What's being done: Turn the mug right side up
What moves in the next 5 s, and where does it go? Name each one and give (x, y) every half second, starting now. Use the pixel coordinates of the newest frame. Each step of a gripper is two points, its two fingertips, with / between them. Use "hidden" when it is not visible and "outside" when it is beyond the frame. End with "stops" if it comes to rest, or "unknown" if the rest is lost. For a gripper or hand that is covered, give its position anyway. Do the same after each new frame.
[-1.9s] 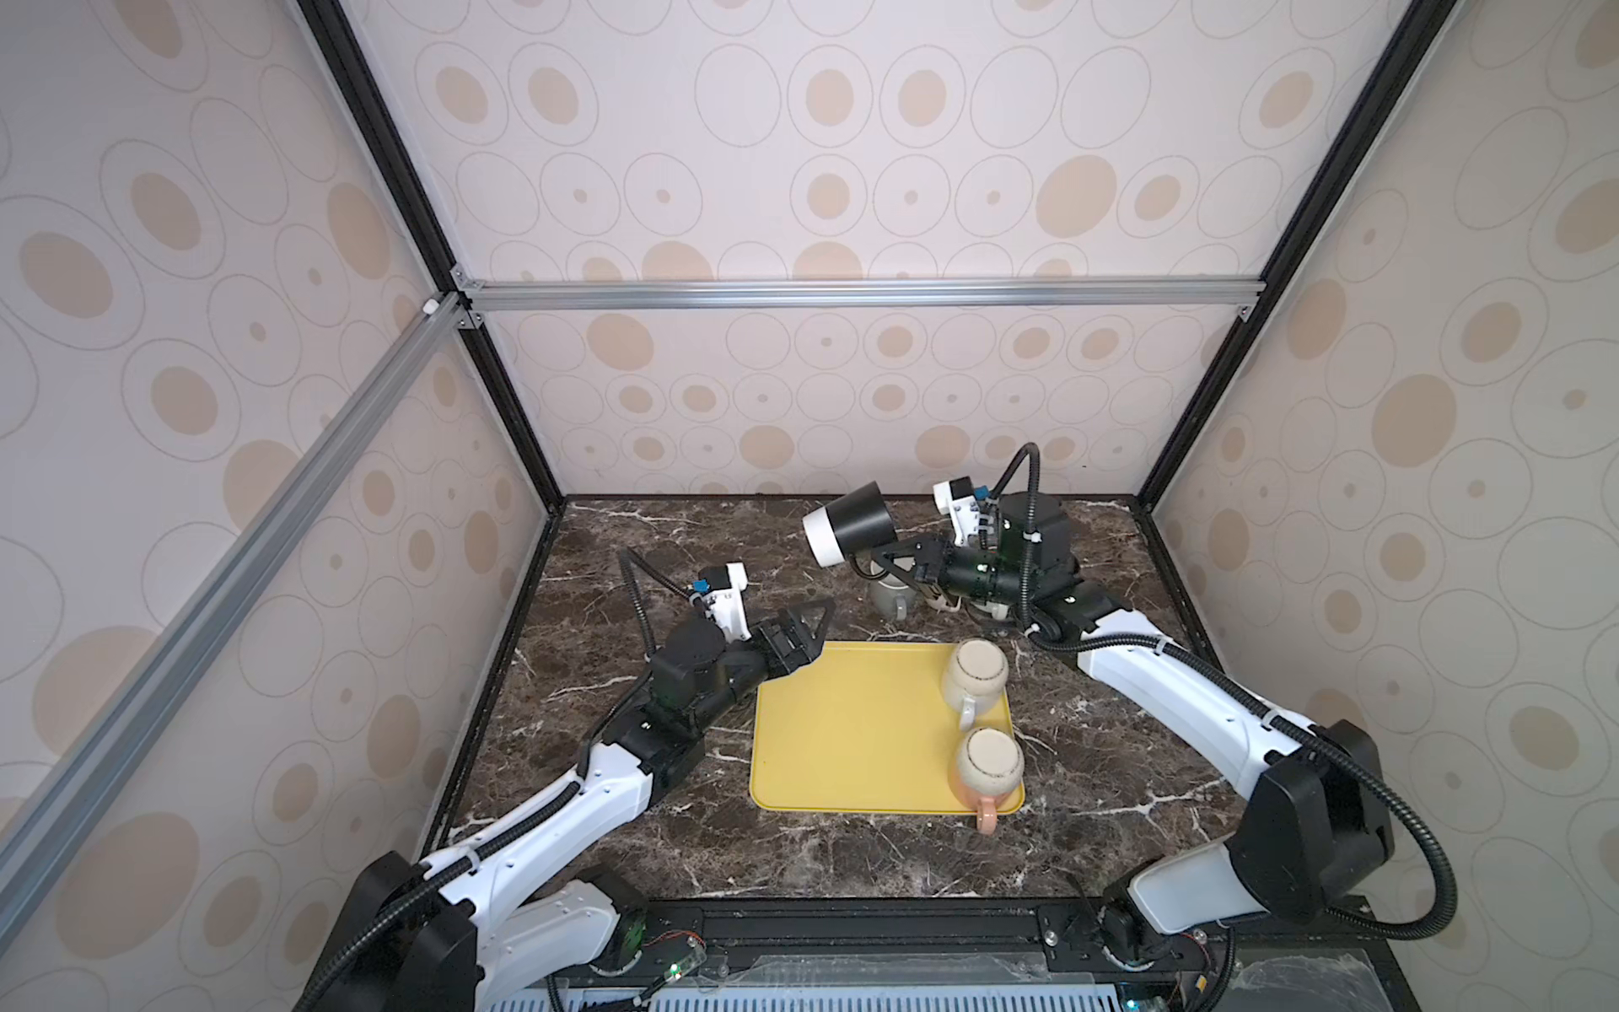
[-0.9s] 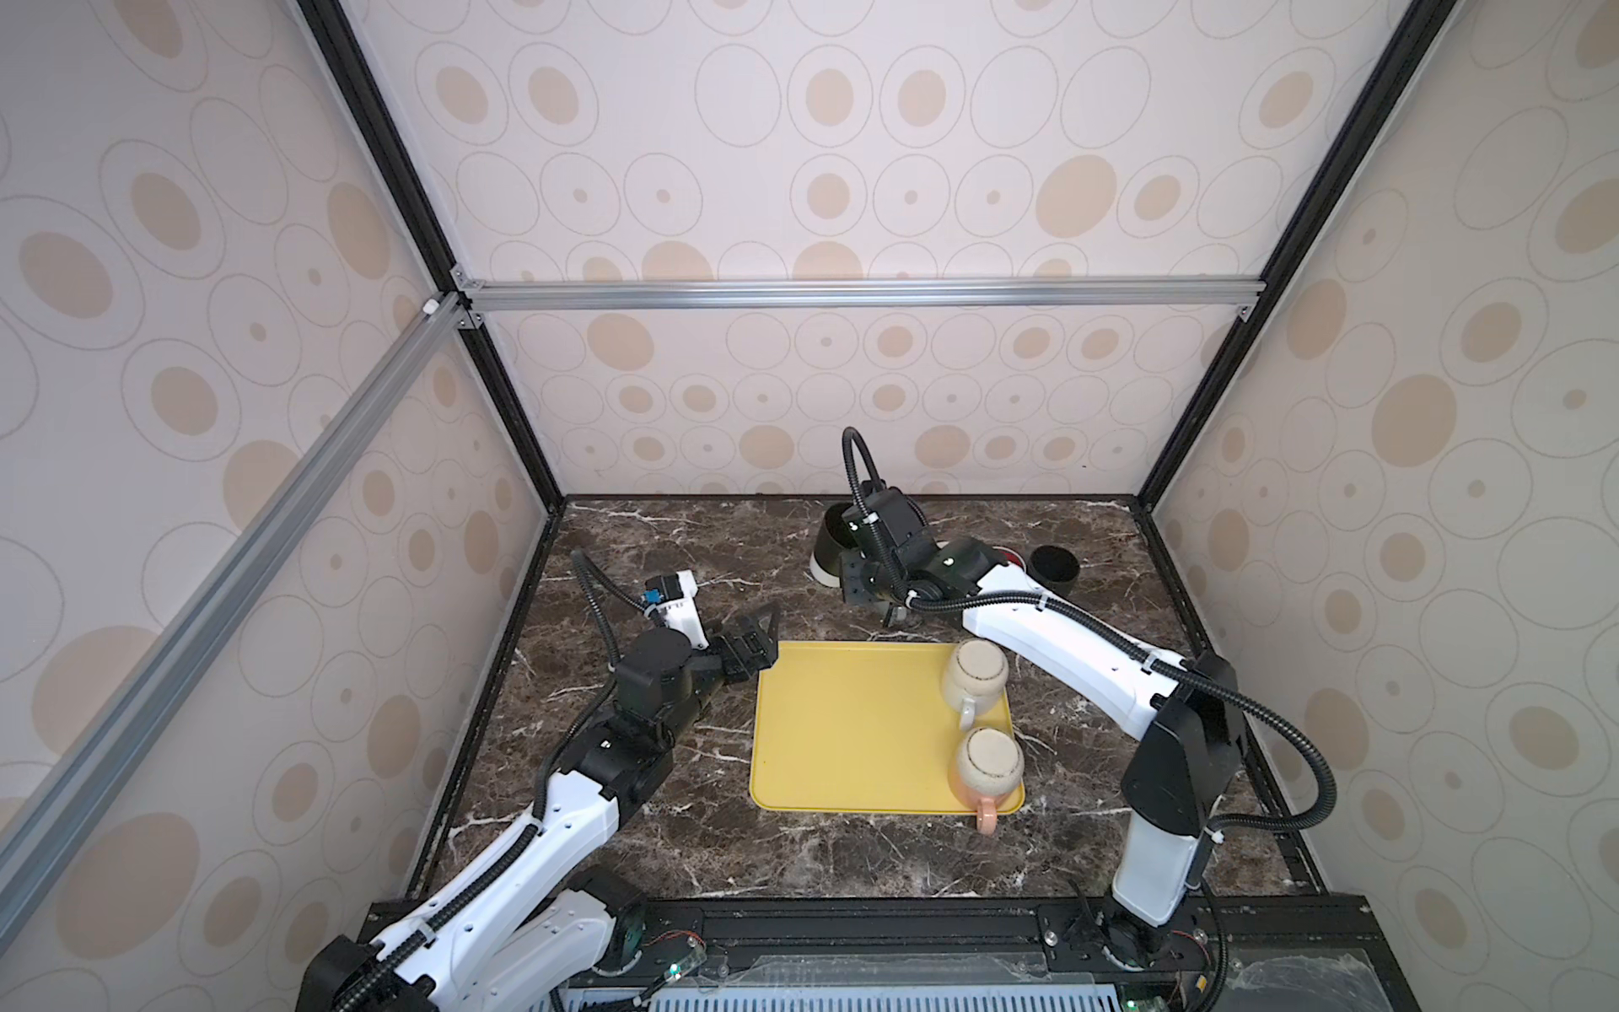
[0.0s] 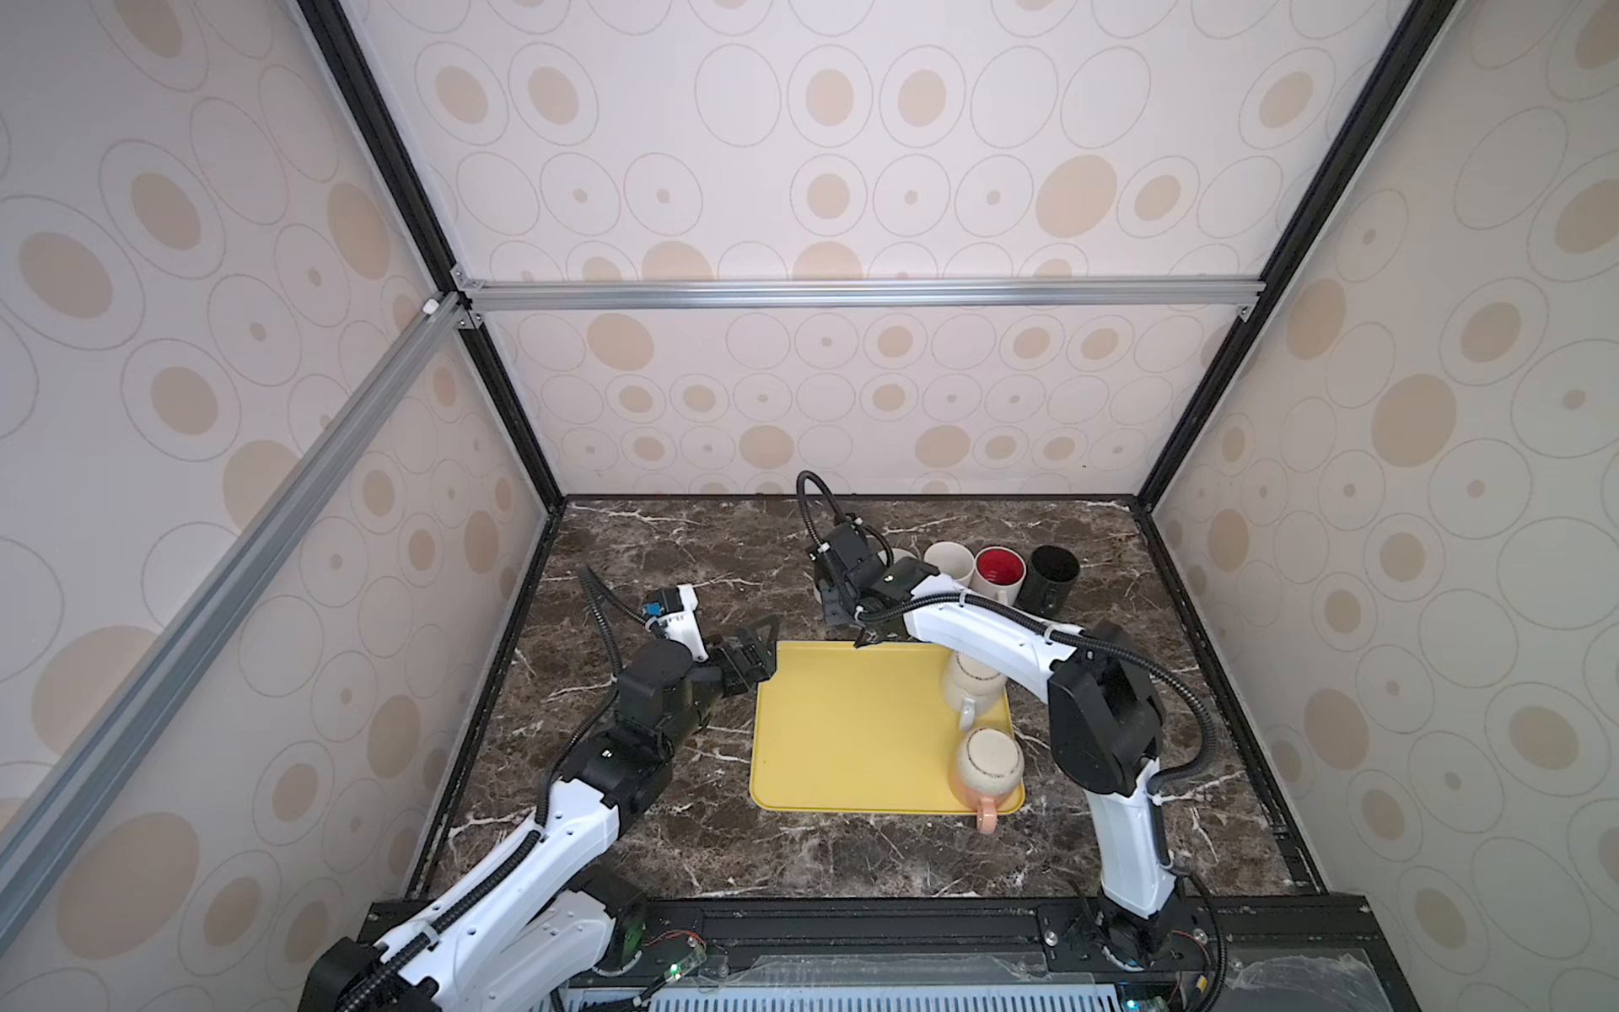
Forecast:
left gripper: (769, 617)/(777, 635) (766, 620)/(774, 638) (761, 620)/(769, 640) (760, 623)/(768, 645) (759, 627)/(767, 649) (757, 629)/(765, 651) (754, 632)/(764, 652) (764, 628)/(770, 649) (868, 712)/(868, 737) (971, 791)/(965, 821) (1032, 819)/(1013, 844)
right gripper: (835, 607)/(847, 610) (835, 610)/(847, 612) (835, 612)/(847, 615) (835, 612)/(847, 615) (835, 612)/(847, 615) (831, 612)/(848, 615) (826, 612)/(850, 615) (885, 566)/(895, 588) (966, 571)/(973, 597) (1013, 593)/(1020, 618) (1030, 588)/(1035, 614)

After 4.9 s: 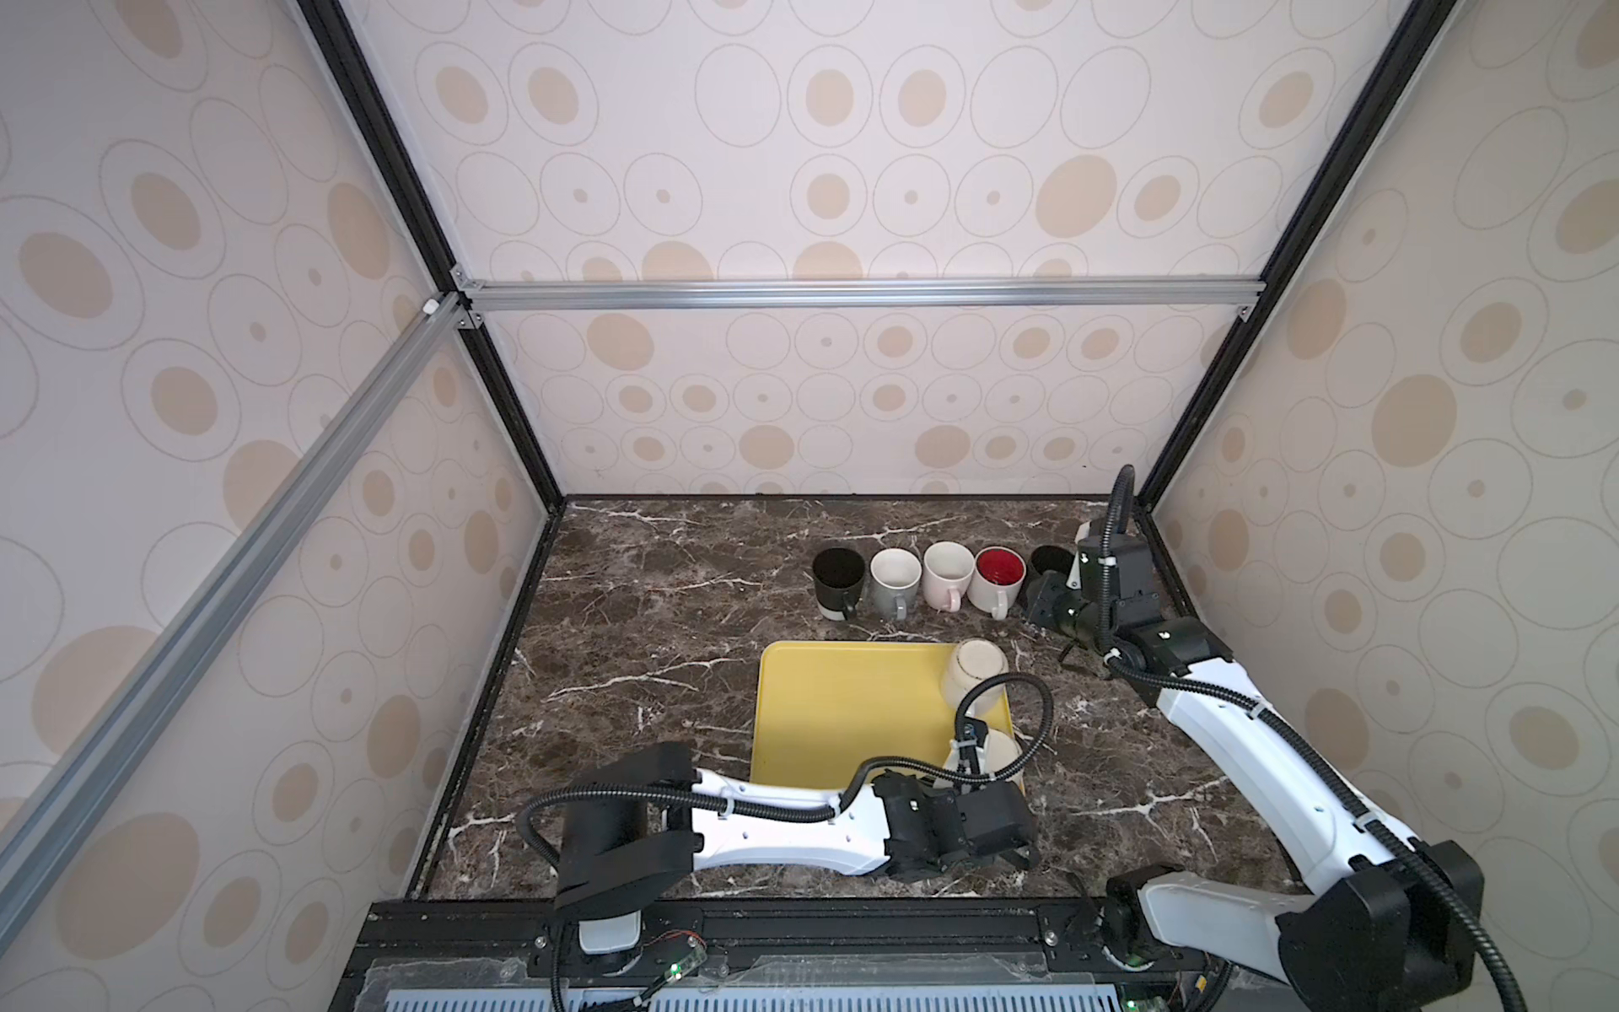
peach and cream mug: (987, 769) (987, 769) (987, 769) (987, 769) (987, 769) (964, 747) (899, 667) (841, 574) (823, 524) (824, 506) (823, 506)
left gripper: (1030, 820)/(1012, 845) (1042, 816)/(1015, 841) (1036, 814)/(1009, 835) (1016, 813)/(995, 828) (997, 812)/(981, 820) (976, 793)/(961, 801) (905, 715)/(901, 722) (841, 621)/(848, 628) (829, 576)/(837, 584) (837, 554)/(845, 561) (837, 552)/(845, 560)
right gripper: (1030, 587)/(1035, 612) (1033, 592)/(1038, 619) (1034, 595)/(1039, 623) (1033, 596)/(1038, 624) (1032, 597)/(1037, 625) (1028, 598)/(1034, 625) (1006, 593)/(1014, 618) (961, 570)/(970, 594) (910, 545)/(917, 566) (875, 539)/(880, 562) (858, 541)/(863, 562)

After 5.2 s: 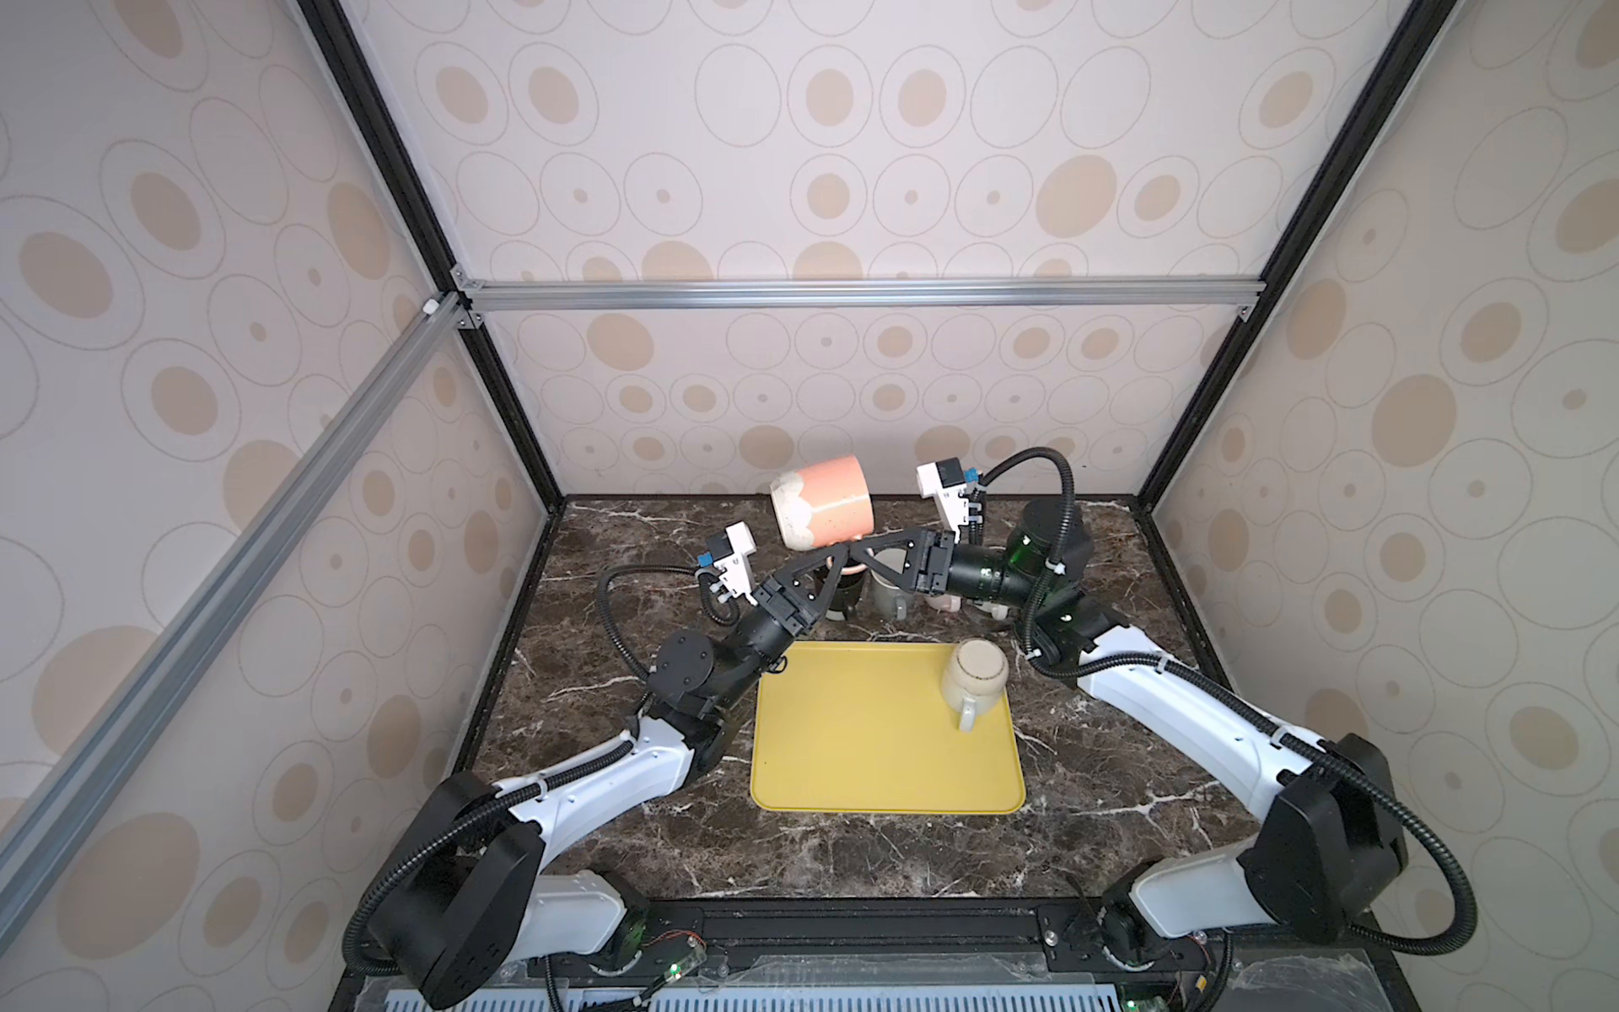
peach and cream mug: (822, 506) (816, 513) (810, 522) (803, 530) (806, 525) (822, 508) (798, 517) (776, 533) (774, 557) (778, 573) (779, 579)
left gripper: (837, 552)/(845, 559) (830, 557)/(841, 566) (822, 563)/(837, 573) (813, 568)/(833, 581) (770, 578)/(793, 586) (727, 579)/(752, 587) (719, 579)/(742, 587) (717, 579)/(739, 587) (714, 583)/(735, 591) (713, 590)/(735, 599) (713, 596)/(736, 604)
right gripper: (850, 541)/(855, 562) (846, 546)/(850, 563) (841, 551)/(844, 565) (835, 556)/(838, 566) (837, 552)/(840, 562) (842, 534)/(844, 544) (810, 547)/(816, 557) (779, 571)/(788, 577) (771, 596)/(783, 599) (777, 607)/(789, 610) (779, 612)/(792, 614)

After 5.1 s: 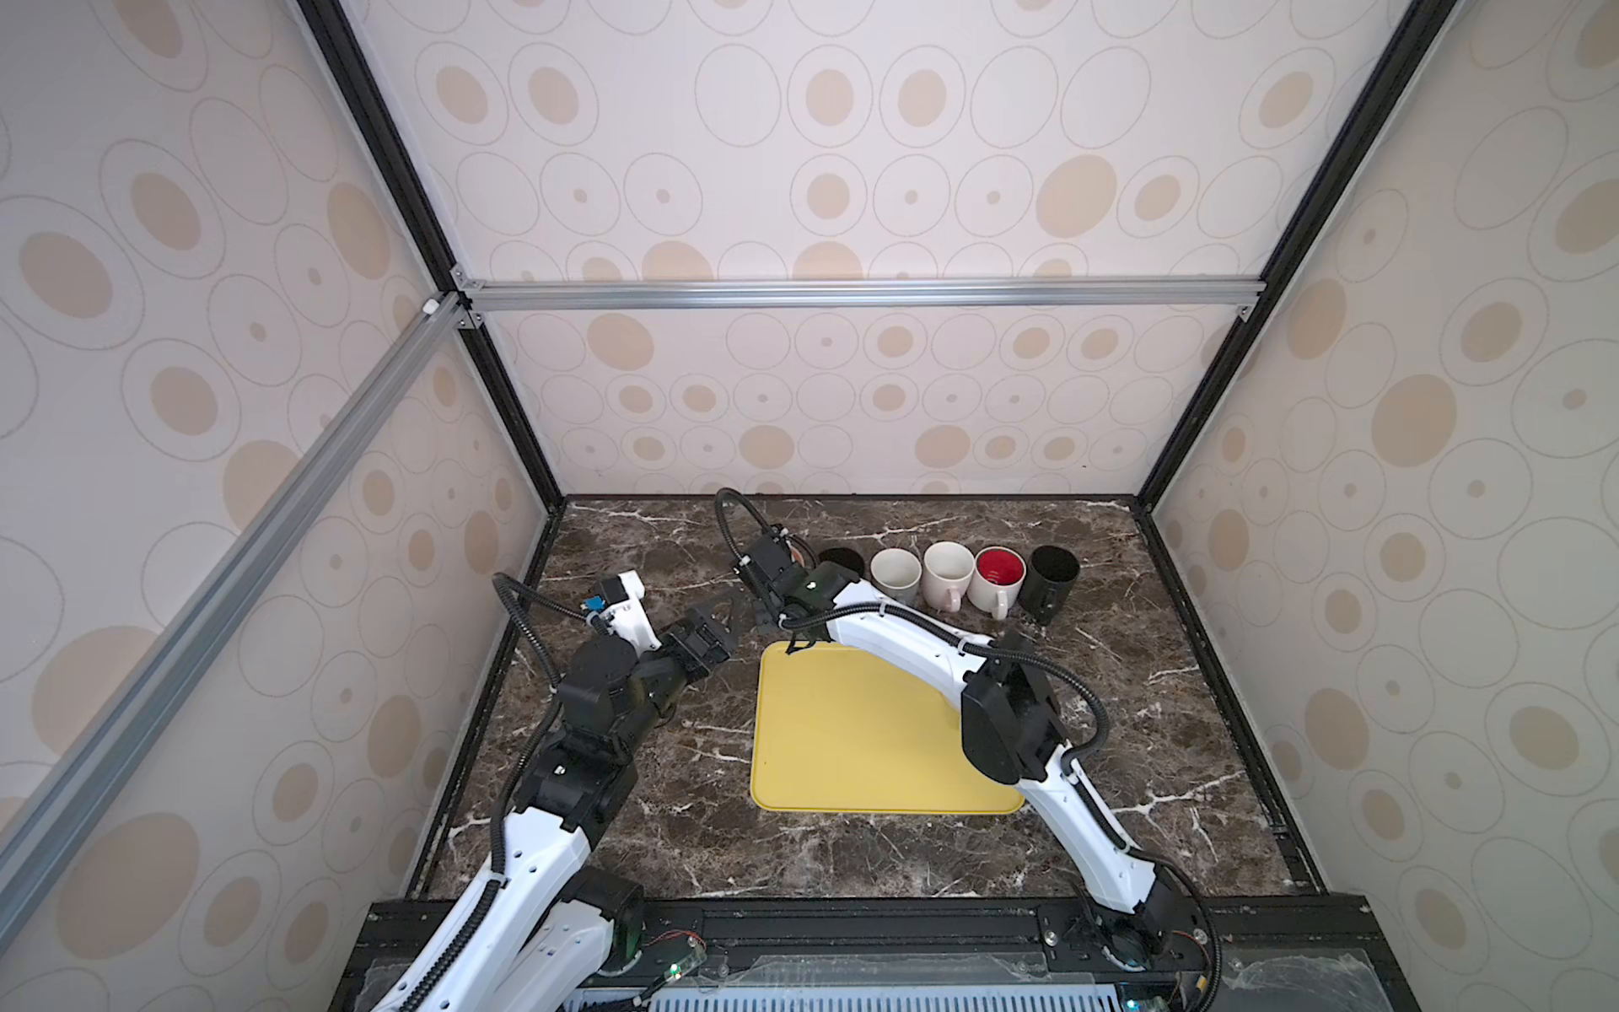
left gripper: (713, 597)/(736, 605) (713, 600)/(736, 607) (717, 603)/(740, 611) (720, 606)/(743, 614) (729, 606)/(748, 617) (741, 603)/(753, 617) (779, 598)/(786, 618) (888, 645)/(887, 669) (977, 677)/(960, 706) (1008, 689)/(979, 719) (1007, 696)/(977, 724)
right gripper: (779, 612)/(792, 615) (782, 615)/(794, 617) (780, 615)/(796, 617) (774, 615)/(798, 617) (775, 611)/(800, 619) (789, 602)/(808, 622) (848, 623)/(863, 648) (978, 625)/(986, 653) (1033, 622)/(1038, 649) stops

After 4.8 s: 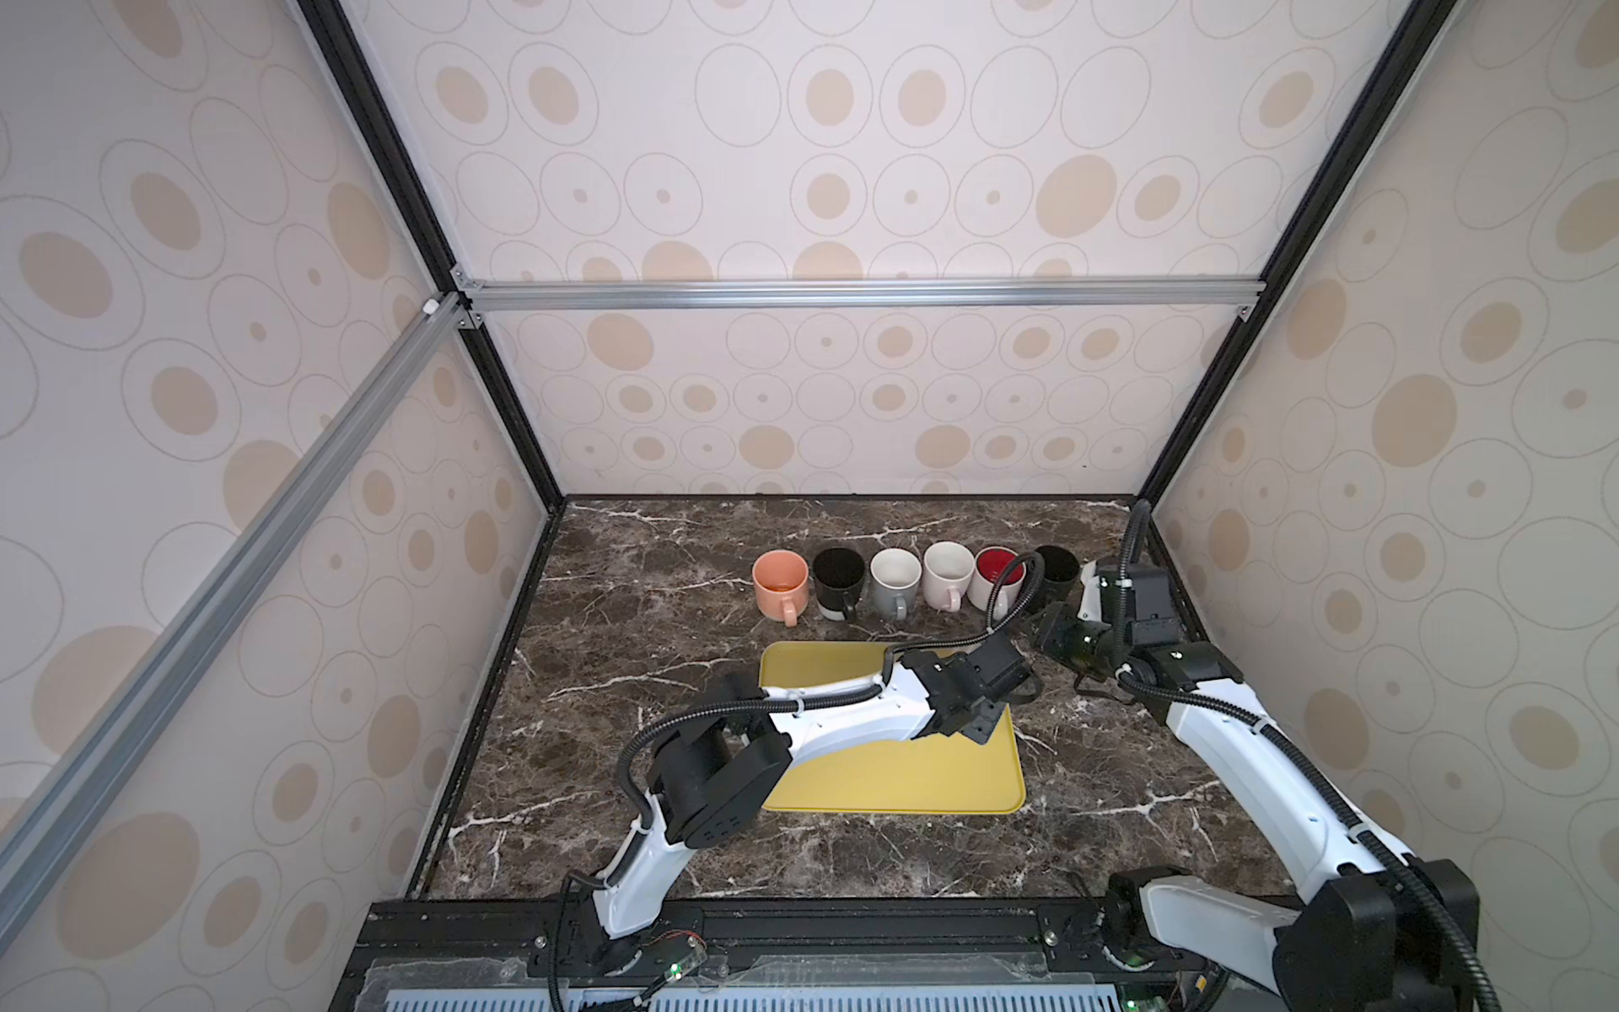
cream mug: hidden hidden hidden hidden hidden (964, 668) (945, 661) (918, 663) (901, 670) stops
left gripper: (1009, 693)/(979, 724) (1004, 701)/(974, 724) (999, 703)/(969, 724) (981, 708)/(961, 713) (976, 710)/(961, 715) (965, 711)/(952, 716) (943, 701)/(930, 706) (918, 701)/(906, 706) (903, 710)/(889, 715) stops

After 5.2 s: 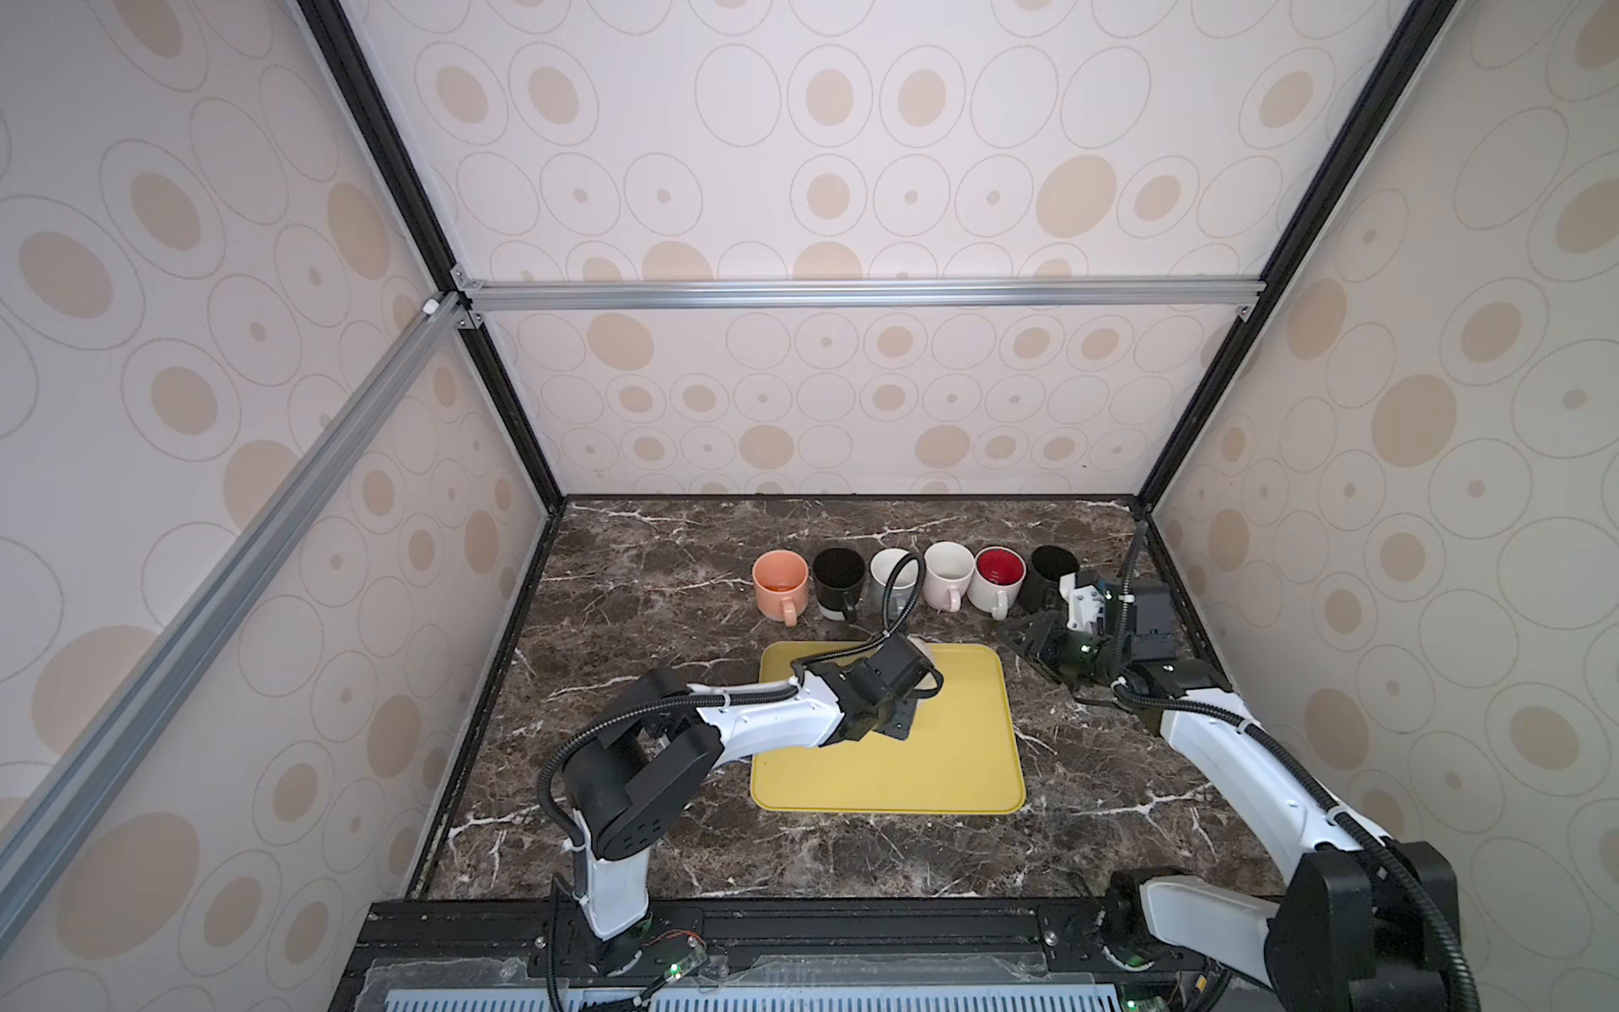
cream mug: (901, 673) (911, 670) (901, 646) (883, 585) (865, 530) (846, 504) (837, 496) (837, 493) (833, 501) (825, 512) (820, 521)
left gripper: (913, 711)/(890, 721) (911, 711)/(898, 719) (896, 679)/(894, 688) (878, 621)/(881, 631) (863, 572)/(867, 582) (847, 549)/(853, 558) (837, 544)/(845, 552) (837, 541)/(845, 552) (835, 546)/(846, 557) (830, 554)/(847, 567) (827, 559)/(847, 574)
right gripper: (1017, 632)/(1025, 655) (1014, 630)/(1022, 653) (994, 615)/(1001, 638) (970, 586)/(978, 607) (919, 584)/(927, 601) (877, 583)/(884, 600) (869, 558)/(874, 576) (853, 539)/(860, 558) stops

